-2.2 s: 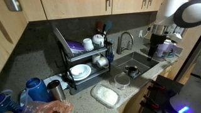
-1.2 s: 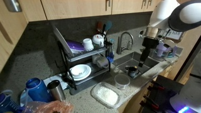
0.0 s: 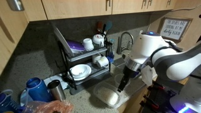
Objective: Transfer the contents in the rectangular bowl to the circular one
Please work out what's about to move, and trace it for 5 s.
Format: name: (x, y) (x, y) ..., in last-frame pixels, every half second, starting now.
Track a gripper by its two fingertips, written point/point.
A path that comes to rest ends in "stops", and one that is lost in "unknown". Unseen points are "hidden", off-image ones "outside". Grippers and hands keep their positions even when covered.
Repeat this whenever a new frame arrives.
gripper: (123, 81)/(119, 90) (122, 82)/(117, 91) (120, 85)/(113, 93) (114, 88)/(104, 94) (107, 90)/(97, 95) (102, 93)/(92, 99) (100, 94)/(92, 99) (97, 98)/(95, 99) (96, 97)/(96, 97) (96, 98)/(95, 98) (96, 95)/(96, 95)

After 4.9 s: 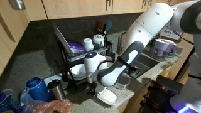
clear rectangular plastic bowl: (107, 95) (109, 89) (110, 83) (111, 79) (112, 76) (113, 74) (114, 72) (115, 72) (115, 71) (115, 70) (115, 68)
white rice: (107, 95) (108, 90) (109, 84) (111, 81) (112, 78) (113, 76) (114, 74) (115, 74) (115, 74) (116, 74) (117, 72)
gripper: (96, 95)/(96, 96) (96, 90)/(96, 90) (97, 83)/(97, 83) (100, 77)/(99, 77) (102, 74)/(101, 74) (103, 69)/(103, 69) (105, 65)/(105, 65) (107, 65)/(106, 65) (107, 63)/(107, 63) (108, 61)/(108, 61) (110, 58)/(109, 58)

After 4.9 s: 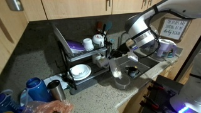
clear rectangular plastic bowl: (115, 68) (116, 67) (119, 69) (120, 69) (120, 70) (120, 71) (120, 71) (119, 71) (118, 72) (117, 71) (116, 70)
white rice: (117, 73) (118, 72) (120, 74) (121, 74) (121, 75) (121, 76) (121, 76) (120, 75) (120, 75) (119, 74) (118, 73)
gripper: (110, 59)/(109, 59) (112, 57)/(111, 57) (114, 60)/(114, 60) (115, 60)/(115, 60) (115, 60)/(115, 60) (115, 61)/(115, 61) (116, 61)/(115, 61) (114, 61)/(114, 61) (114, 61)/(114, 61) (114, 60)/(114, 60) (113, 57)/(113, 57)

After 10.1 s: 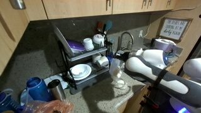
clear rectangular plastic bowl: (116, 68) (116, 68) (115, 68) (115, 67) (115, 67) (116, 68) (117, 68) (117, 67) (117, 65) (115, 62) (114, 60)
white rice: (119, 78) (119, 79) (119, 79) (119, 80) (119, 81) (119, 82) stops
gripper: (114, 57)/(114, 57) (114, 57)/(114, 57) (114, 56)/(113, 56) (114, 55)/(114, 55) (115, 55)/(114, 55) (116, 56)/(115, 56) (116, 56)/(116, 56) (117, 55)/(117, 55) (117, 54)/(117, 53) (116, 52)/(115, 51) (115, 51)/(114, 51)

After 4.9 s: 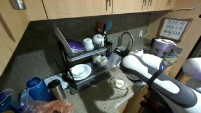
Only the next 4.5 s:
clear rectangular plastic bowl: (114, 61) (115, 60) (116, 61) (117, 61) (119, 62) (121, 62) (122, 62) (123, 62) stops
gripper: (115, 51)/(114, 51) (115, 51)/(115, 51) (116, 51)/(116, 51) (118, 51)/(117, 51) (119, 52)/(119, 52) (121, 52)/(120, 52) (122, 52)/(122, 52) (123, 52)/(122, 52) stops

